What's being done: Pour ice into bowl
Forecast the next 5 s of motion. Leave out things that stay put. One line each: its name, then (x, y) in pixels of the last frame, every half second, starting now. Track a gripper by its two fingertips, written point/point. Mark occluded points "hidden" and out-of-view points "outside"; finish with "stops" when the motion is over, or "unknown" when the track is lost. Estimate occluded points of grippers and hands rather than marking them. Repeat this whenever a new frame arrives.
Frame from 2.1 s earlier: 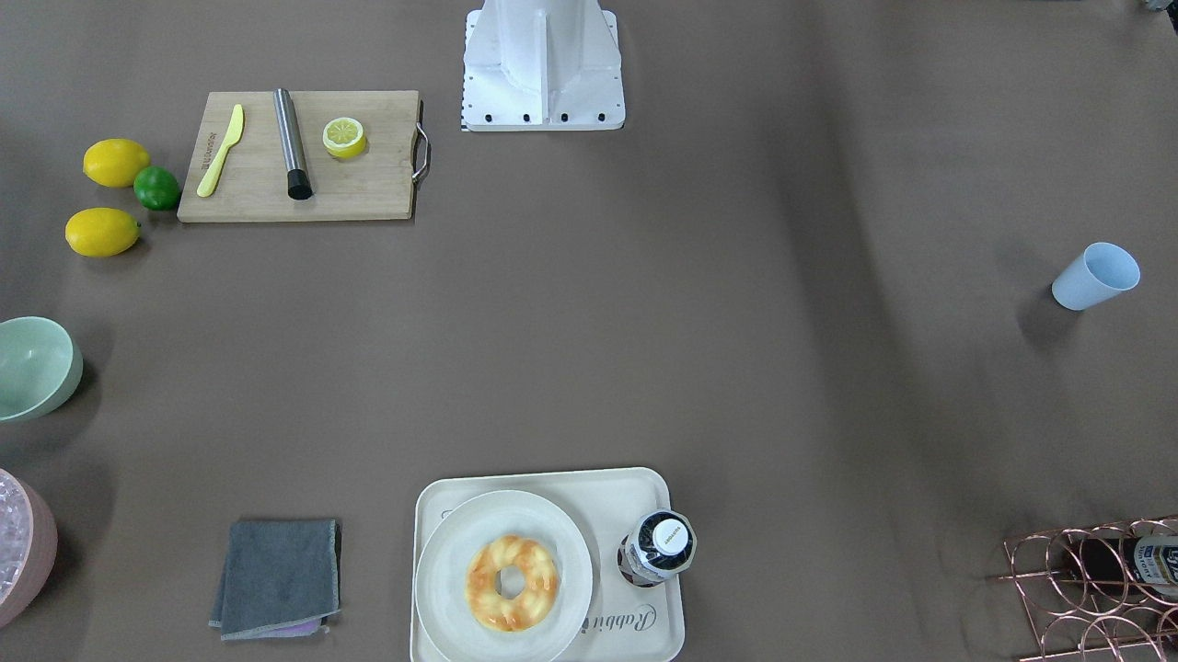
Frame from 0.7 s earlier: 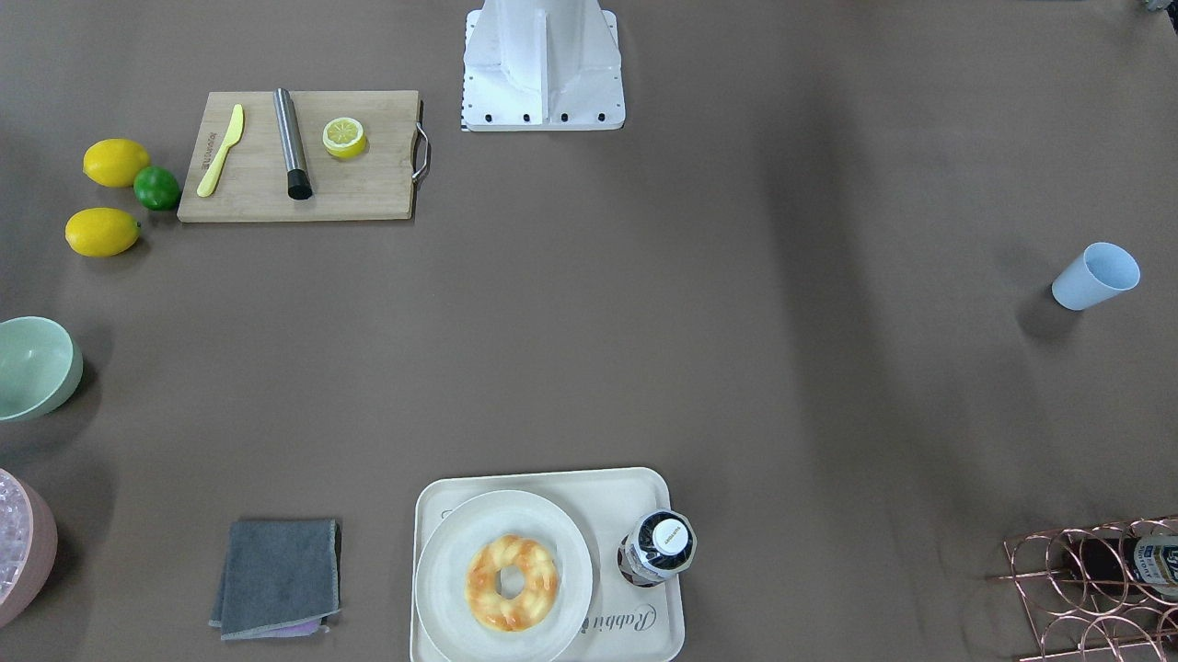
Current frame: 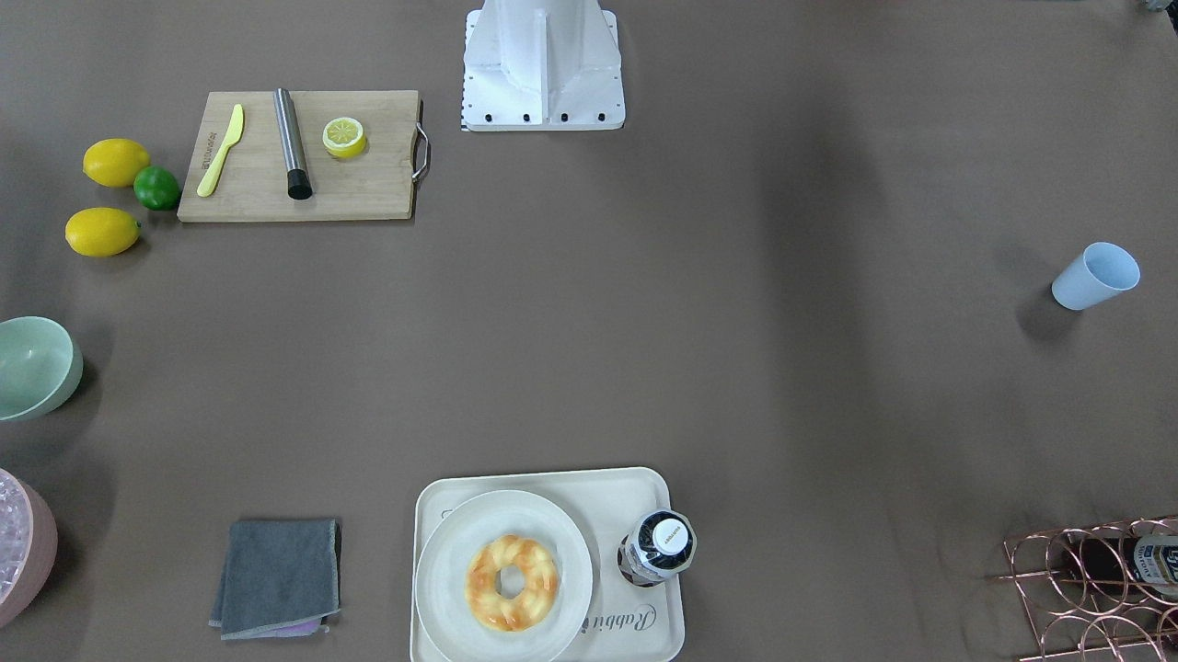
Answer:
green bowl: (24, 368) (24, 368) (24, 368) (24, 368) (27, 370) (38, 376) (49, 383) (62, 388) (130, 386) (248, 380) (373, 361)
robot's left gripper: outside outside outside (1155, 242)/(1116, 276) (1149, 237)/(1117, 276) (1169, 210)/(1145, 254) (1117, 222)/(1097, 271) (1063, 233)/(1045, 285) (1054, 238)/(1037, 291) (1066, 239)/(1050, 291) (1073, 238)/(1057, 290)
robot's right gripper: outside outside outside outside (14, 381)/outside (6, 383)/outside (5, 388)/(1, 388) (10, 400)/(6, 400) (47, 381)/(43, 382) (181, 370)/(177, 370) (319, 369)/(315, 368)

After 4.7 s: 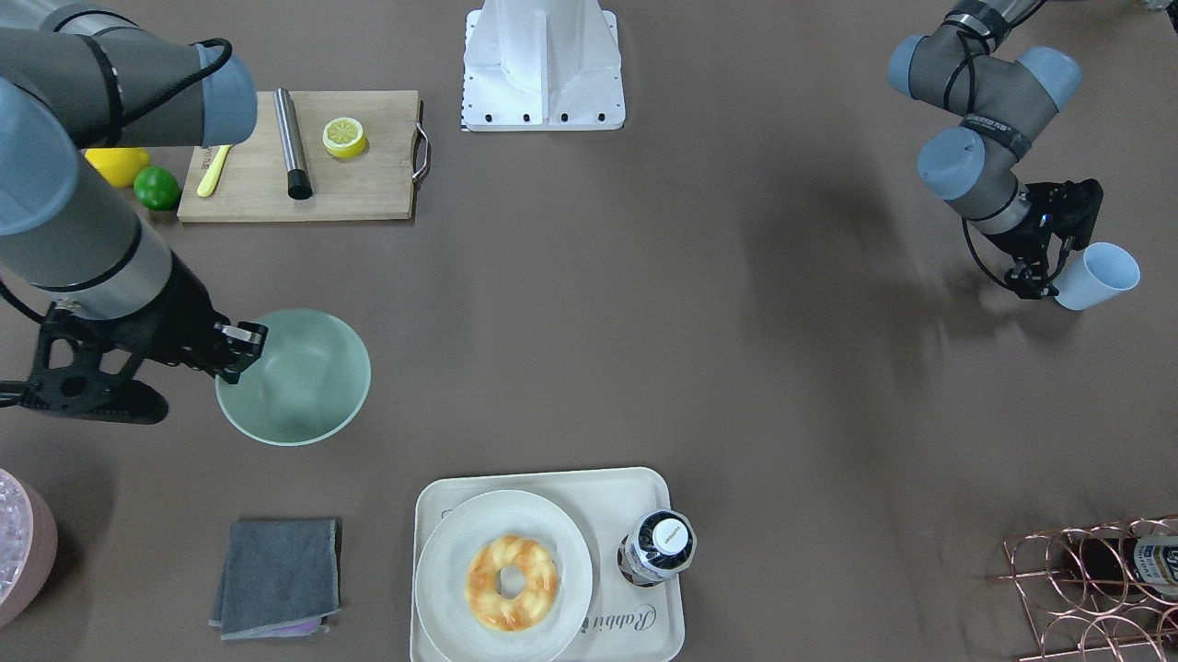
green bowl: (293, 377) (421, 351) (539, 329) (584, 324) (628, 319) (665, 314) stops
light blue cup: (1095, 276) (1095, 276) (1095, 276) (1097, 277) (1099, 277) (1102, 277) (1106, 274) (1111, 272) (1078, 274) (1007, 276) (936, 279)
robot's left gripper: (1069, 239)/(1052, 291) (1074, 238)/(1059, 291) (1070, 249)/(1057, 301) (1073, 247)/(1061, 301) (1087, 247)/(1075, 302) (1106, 247)/(1095, 303) (1114, 245)/(1106, 301) (1113, 251)/(1107, 298) (1106, 260)/(1097, 304) (1069, 269)/(1057, 316) (946, 270)/(928, 316)
robot's right gripper: (229, 373)/(225, 372) (376, 354)/(372, 353) (486, 318)/(482, 317) (564, 307)/(561, 307) (598, 320)/(594, 319) (617, 311)/(614, 311) (619, 324)/(603, 322) (579, 372)/(509, 365) (319, 445)/(237, 449) outside outside

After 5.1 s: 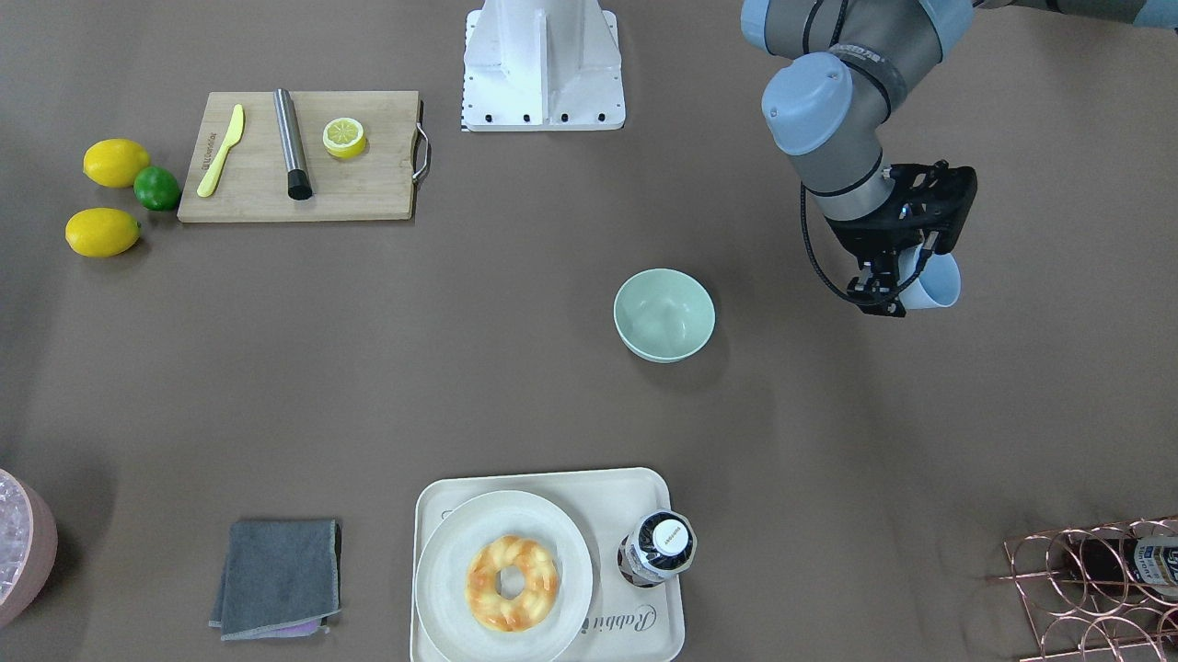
light blue cup: (924, 279) (837, 256) (750, 233) (702, 233) (660, 236) (627, 244) (631, 272) (635, 300) (628, 302) stops
robot's left gripper: (922, 268)/(904, 313) (826, 249)/(806, 291) (751, 227)/(731, 267) (688, 215)/(669, 252) (650, 225)/(632, 260) (627, 239)/(610, 273) (626, 276)/(612, 310) (633, 291)/(625, 329) (620, 299)/(618, 335) (609, 295)/(610, 331) (611, 292)/(616, 328)

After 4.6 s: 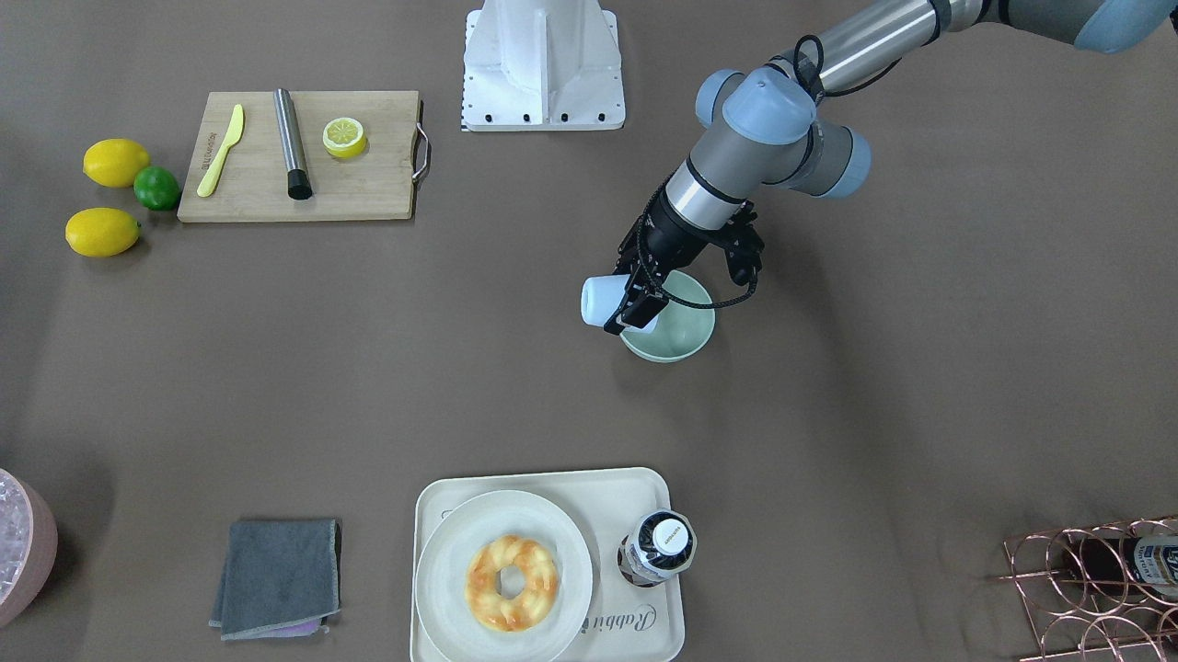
light blue cup: (620, 303) (626, 302) (631, 301) (665, 306) (759, 325) (852, 344) (922, 335) (978, 310) (1028, 291) (1054, 291) (1069, 291)
robot's left gripper: (608, 294)/(609, 331) (611, 293)/(617, 329) (616, 292)/(628, 328) (627, 300)/(642, 337) (699, 320)/(716, 359) (823, 349)/(846, 387) (935, 351)/(952, 391) (982, 312)/(984, 356) (1029, 275)/(1027, 320) (1074, 271)/(1073, 317) (1071, 277)/(1069, 321)
robot's right gripper: outside outside outside outside outside outside outside outside outside outside (112, 406)/(34, 387)

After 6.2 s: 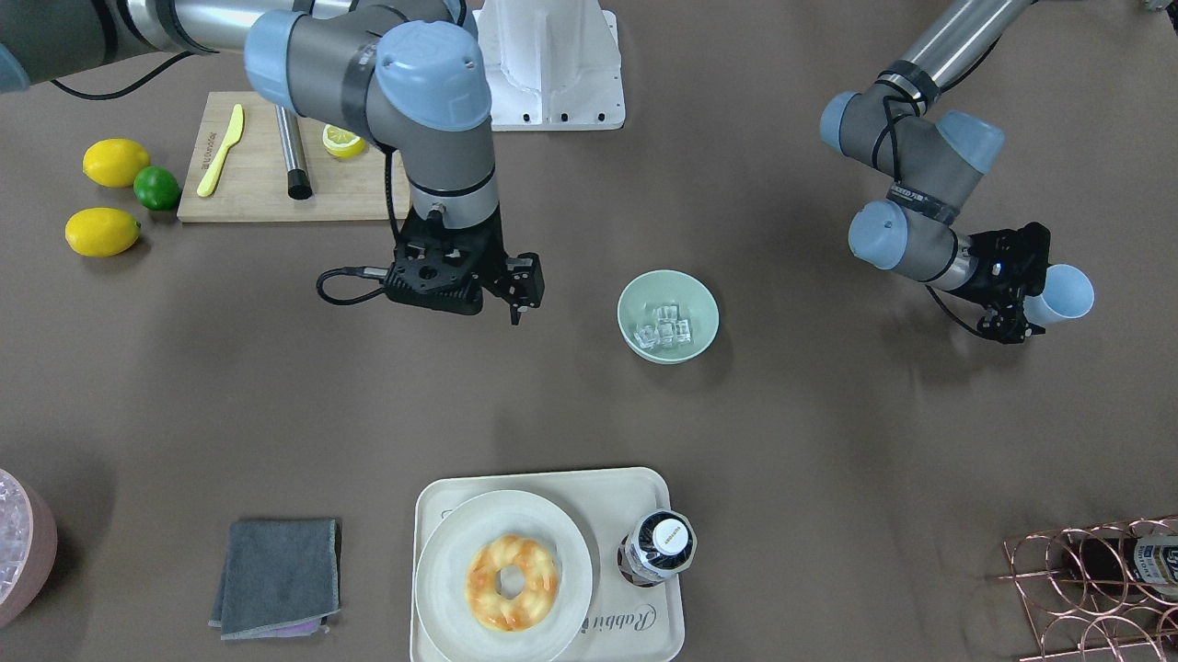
green bowl: (668, 316) (668, 316) (668, 316) (669, 317) (673, 319) (677, 321) (635, 327) (516, 340) (398, 353) (257, 352) (116, 345)
clear ice cubes: (663, 329) (663, 329) (663, 329) (664, 330) (668, 332) (671, 334) (632, 339) (521, 350) (411, 361) (276, 359) (141, 353)
robot's left gripper: (1047, 270)/(1039, 329) (1056, 259)/(1039, 320) (1088, 243)/(1061, 307) outside/(1162, 307) outside outside outside outside outside outside outside
robot's right gripper: (513, 317)/(441, 304) (623, 287)/(553, 280) (649, 307)/(581, 301) (646, 329)/(583, 323) (634, 327)/(606, 325) (631, 320)/(621, 319) (630, 324)/(628, 324) (563, 350)/(560, 350) (381, 367)/(377, 368) (184, 366)/(180, 367) (56, 363)/(53, 364)

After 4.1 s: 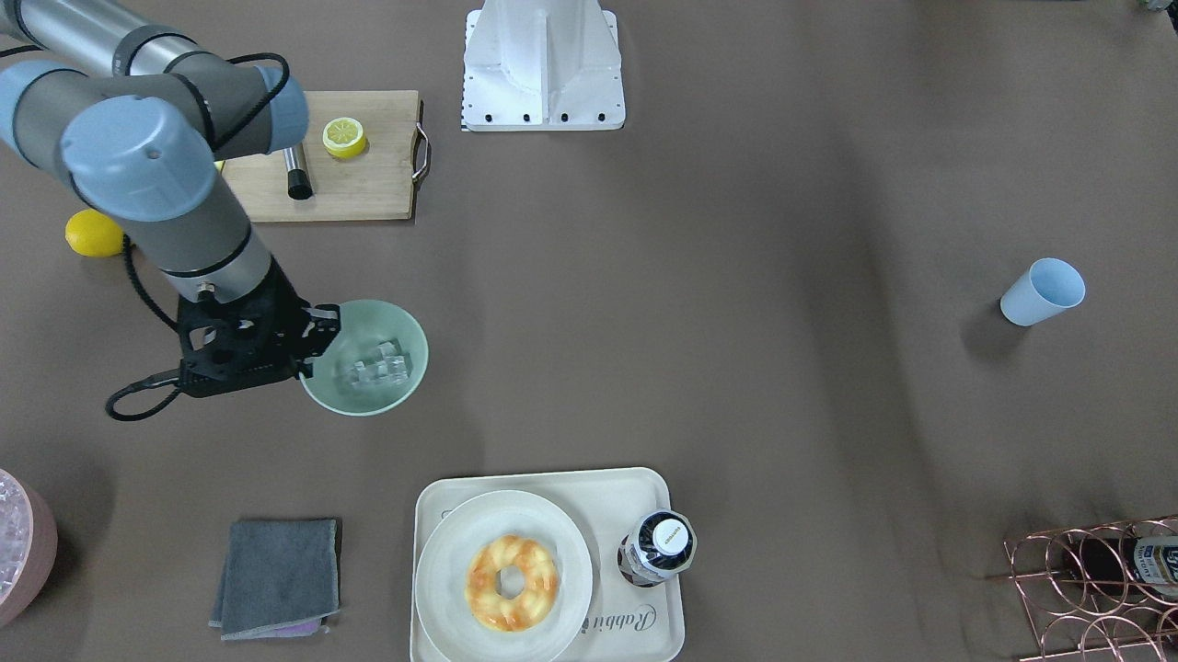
green bowl: (363, 357) (212, 350) (102, 344) (57, 341) (13, 337) (0, 339) stops
clear ice cubes: (377, 364) (233, 357) (125, 352) (75, 348) (24, 345) (11, 347) stops
robot's right gripper: (314, 369)/(310, 370) (142, 364)/(138, 365) (27, 363)/(23, 365) outside outside outside outside outside outside outside outside

